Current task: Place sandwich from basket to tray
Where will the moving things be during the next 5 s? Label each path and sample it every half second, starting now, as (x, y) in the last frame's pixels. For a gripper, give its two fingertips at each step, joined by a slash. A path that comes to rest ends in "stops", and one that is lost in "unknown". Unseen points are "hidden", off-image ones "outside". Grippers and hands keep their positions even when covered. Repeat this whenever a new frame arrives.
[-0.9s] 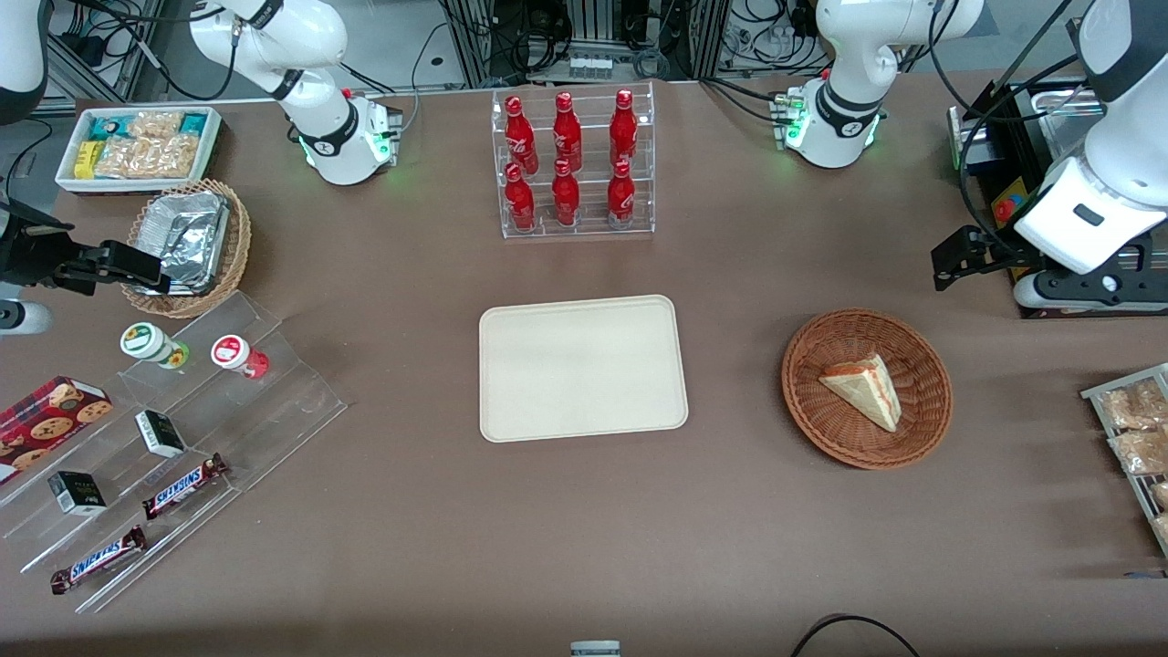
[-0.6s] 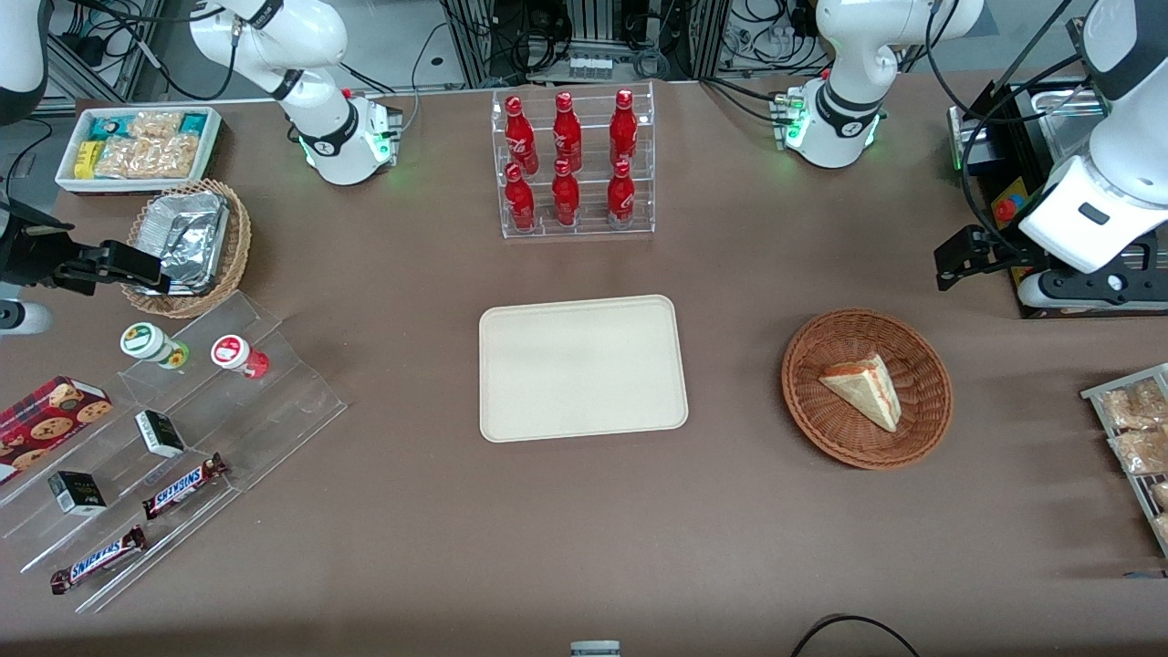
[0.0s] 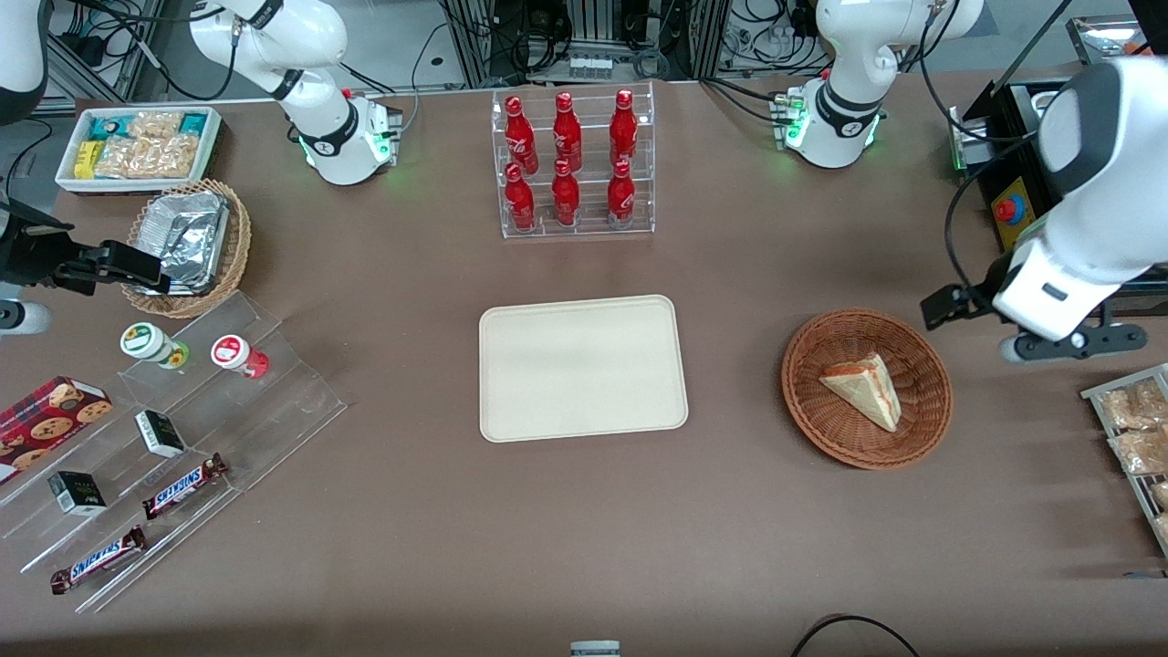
triangular sandwich: (867, 389) (867, 389) (867, 389) (867, 389) (868, 391) (867, 397) (829, 391) (715, 373) (644, 363) (601, 357) (589, 354)
gripper: (930, 323)/(998, 316) (892, 366)/(939, 340) (868, 374)/(907, 345) (857, 385)/(893, 356) (856, 388)/(880, 367) (867, 387)/(874, 382) (829, 375)/(836, 371) (704, 342)/(713, 340) (635, 332)/(643, 332) (593, 336)/(601, 336) (580, 330)/(587, 330)

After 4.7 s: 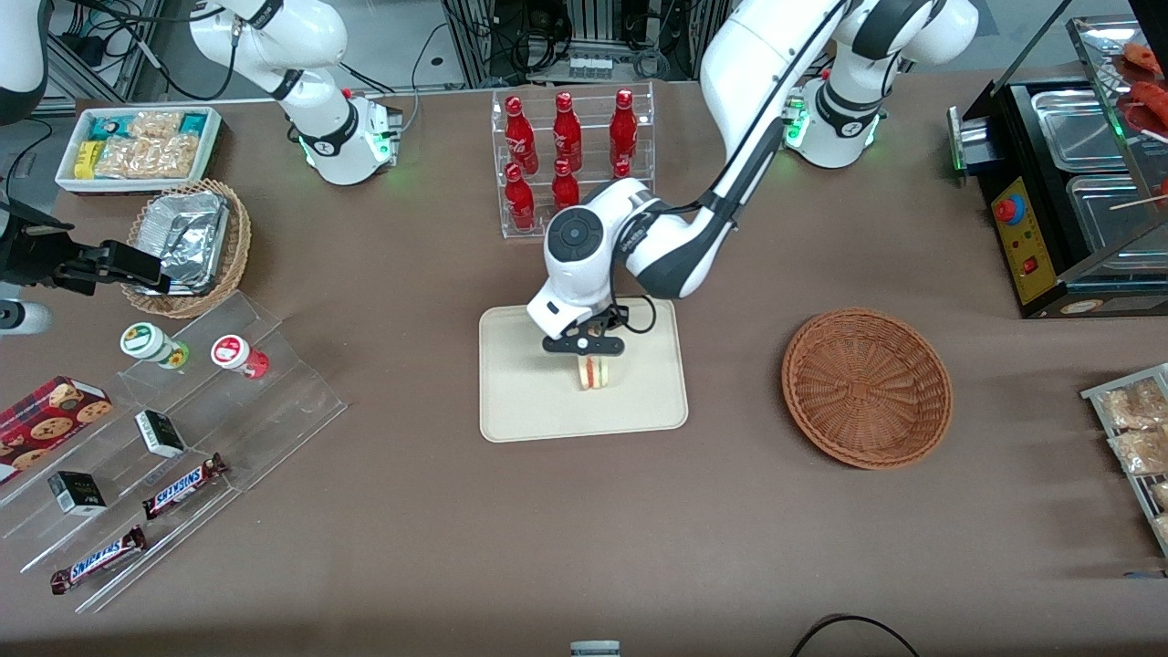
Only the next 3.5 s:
gripper: (588, 332)/(595, 332) (577, 330)/(590, 330) (561, 329)/(607, 330) (598, 321)/(655, 315) (722, 312)/(789, 302) (856, 296)/(927, 289) (913, 284)/(984, 279) (950, 274)/(1025, 271)

